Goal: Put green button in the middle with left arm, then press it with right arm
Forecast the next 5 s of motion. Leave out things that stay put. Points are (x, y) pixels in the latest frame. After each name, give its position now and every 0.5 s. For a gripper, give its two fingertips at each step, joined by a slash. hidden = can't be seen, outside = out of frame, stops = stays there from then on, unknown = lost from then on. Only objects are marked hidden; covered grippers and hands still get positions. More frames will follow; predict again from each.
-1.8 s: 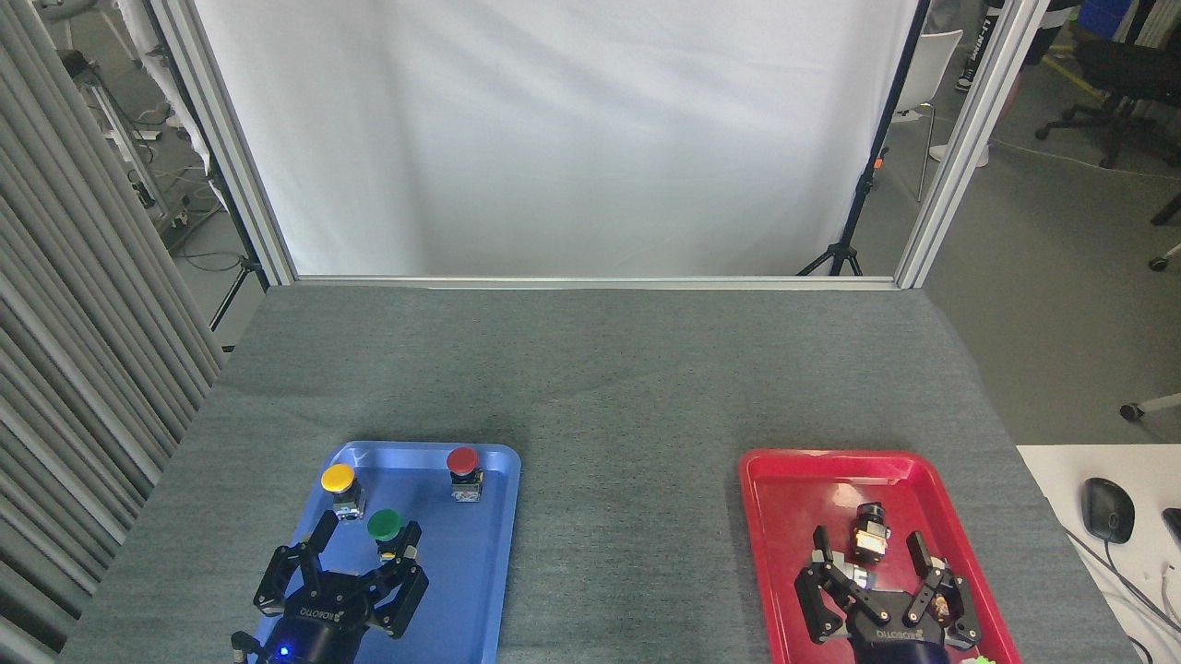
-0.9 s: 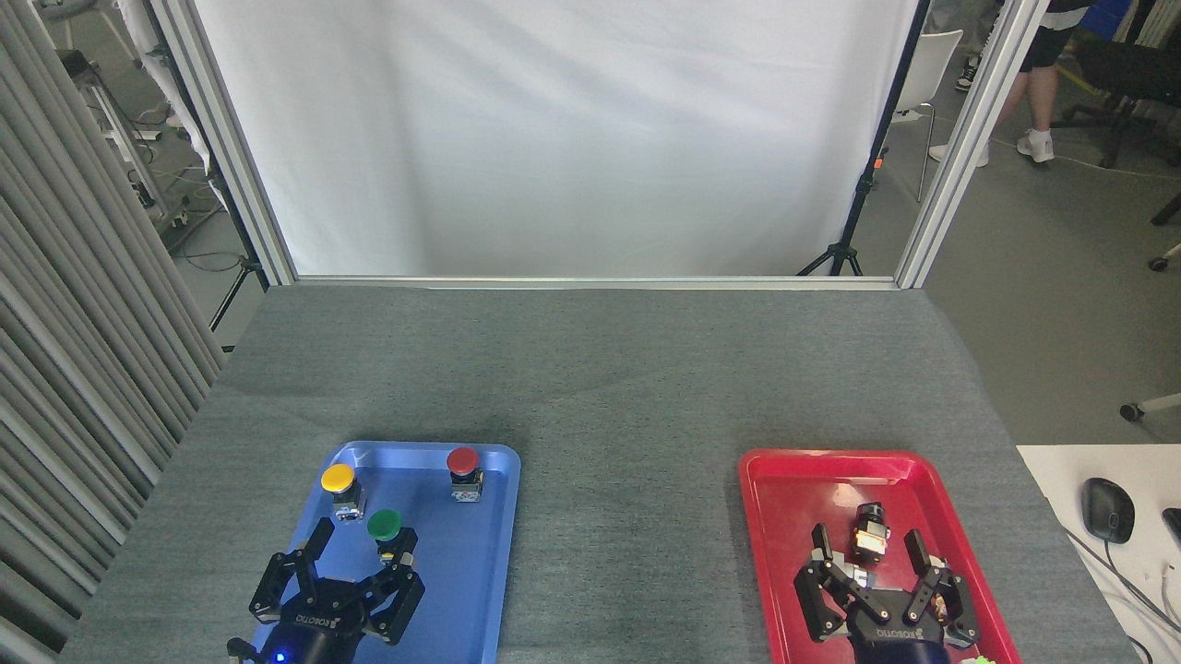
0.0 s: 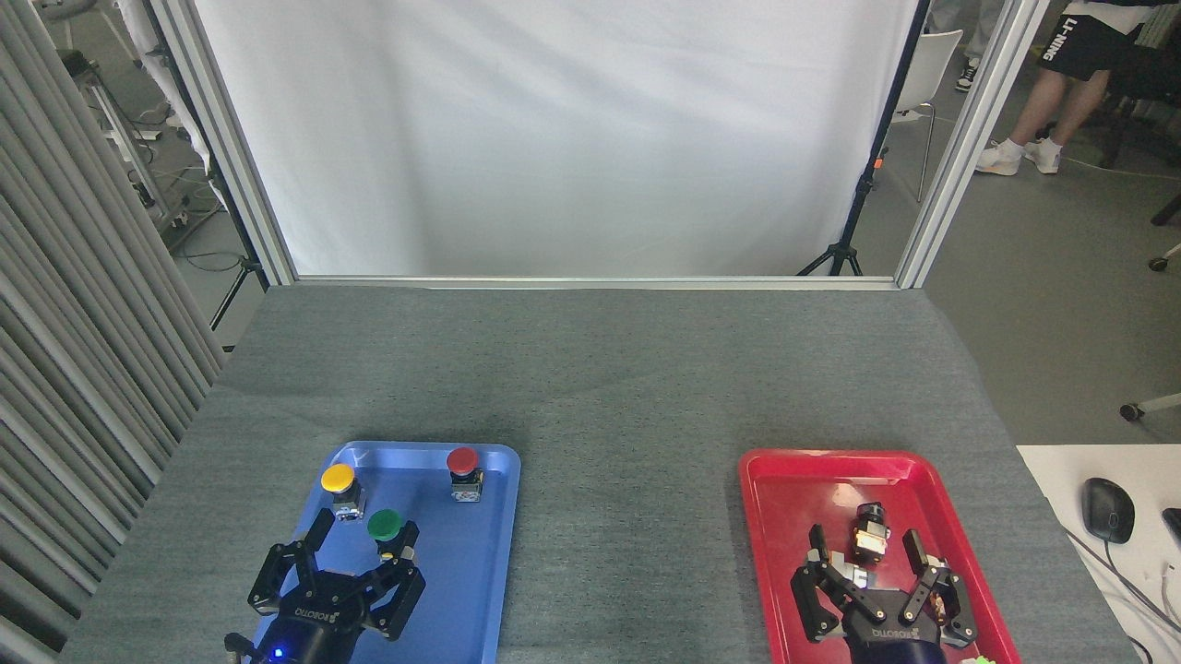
green push button: (387, 537) (387, 537) (387, 537) (387, 537) (387, 537) (397, 538) (425, 522) (516, 502) (611, 511) (621, 515) (628, 521)
robot's left gripper: (330, 506)/(407, 516) (328, 519)/(405, 530) (352, 547)/(426, 558) (356, 542)/(426, 546) (349, 532)/(409, 532) (391, 531)/(408, 532) (427, 522)/(429, 522) (518, 492)/(520, 493) (614, 506)/(616, 507) (646, 515)/(647, 516) (629, 518)/(631, 519)
robot's right gripper: (904, 533)/(817, 530) (901, 533)/(815, 530) (896, 531)/(810, 530) (894, 531)/(808, 530) (889, 532)/(803, 531) (887, 535)/(802, 534) (884, 534)/(799, 533) (879, 534)/(794, 533) (885, 529)/(799, 530) stops

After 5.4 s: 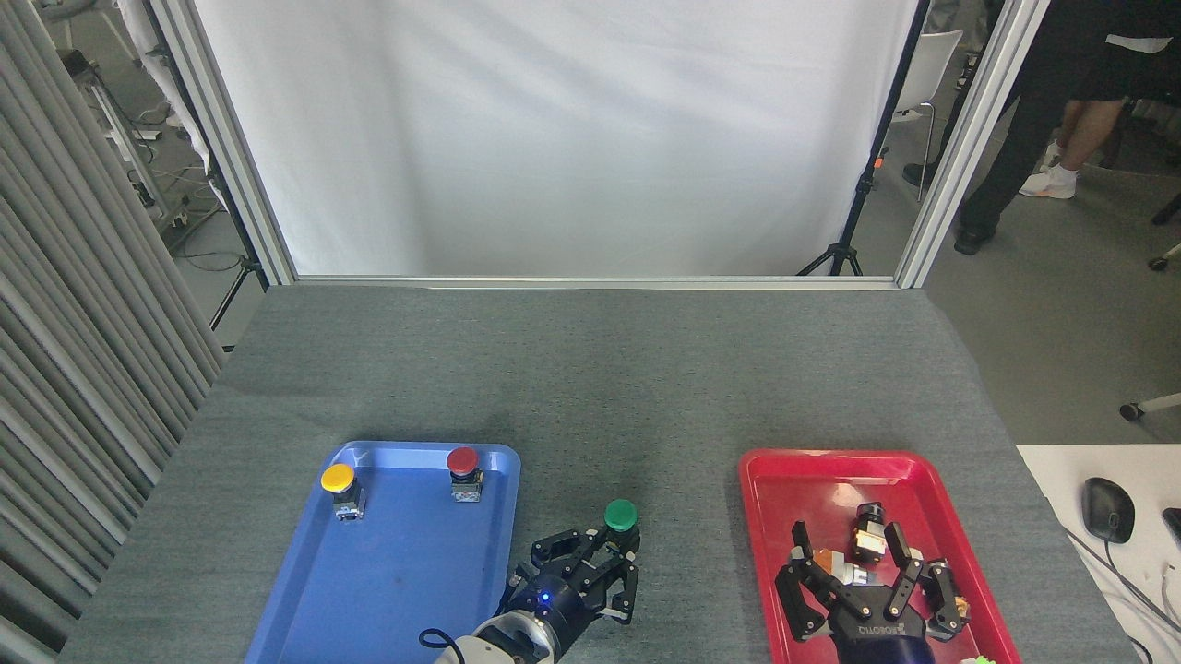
robot's left gripper: (623, 523)/(626, 524) (607, 519)/(633, 533) (588, 516)/(648, 548) (523, 492)/(589, 520) (372, 462)/(449, 468) (301, 466)/(381, 467) (306, 462)/(384, 466) (279, 460)/(360, 460) (275, 456)/(356, 455) (276, 455)/(356, 453) (284, 451)/(364, 453)
robot's right gripper: (886, 526)/(800, 526) (886, 526)/(800, 526) (886, 525)/(800, 526) (885, 525)/(799, 526) (884, 525)/(798, 525) (882, 526)/(797, 526) (879, 526)/(794, 526) (879, 526)/(794, 526) (878, 527)/(793, 527) (870, 527)/(786, 527) (810, 518)/(760, 518)

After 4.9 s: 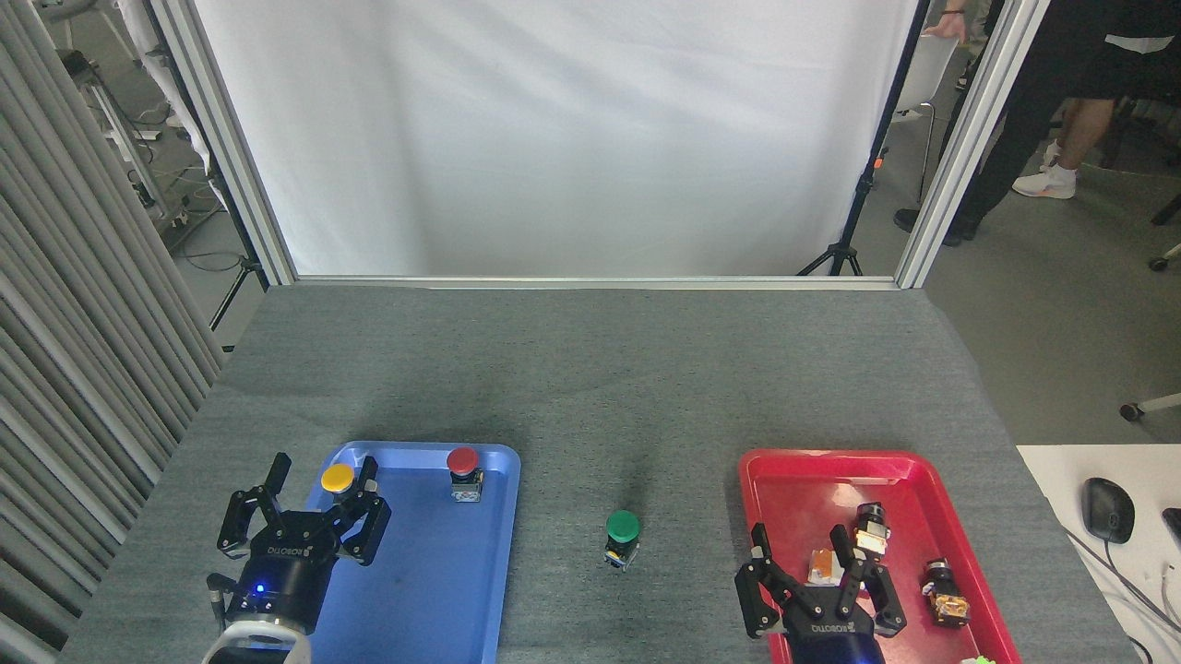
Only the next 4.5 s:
robot's left gripper: (284, 450)/(364, 452) (281, 461)/(361, 462) (264, 468)/(346, 466) (261, 467)/(342, 464) (258, 462)/(340, 459) (259, 459)/(341, 456) (263, 464)/(344, 461) (269, 479)/(349, 476) stops
robot's right gripper: (830, 525)/(768, 524) (699, 500)/(692, 501) (645, 508)/(645, 508) (624, 520)/(624, 520) (618, 530)/(618, 530) (627, 512)/(627, 512) (734, 499)/(657, 501) (847, 554)/(766, 548) (897, 549)/(810, 541) (888, 538)/(801, 534)

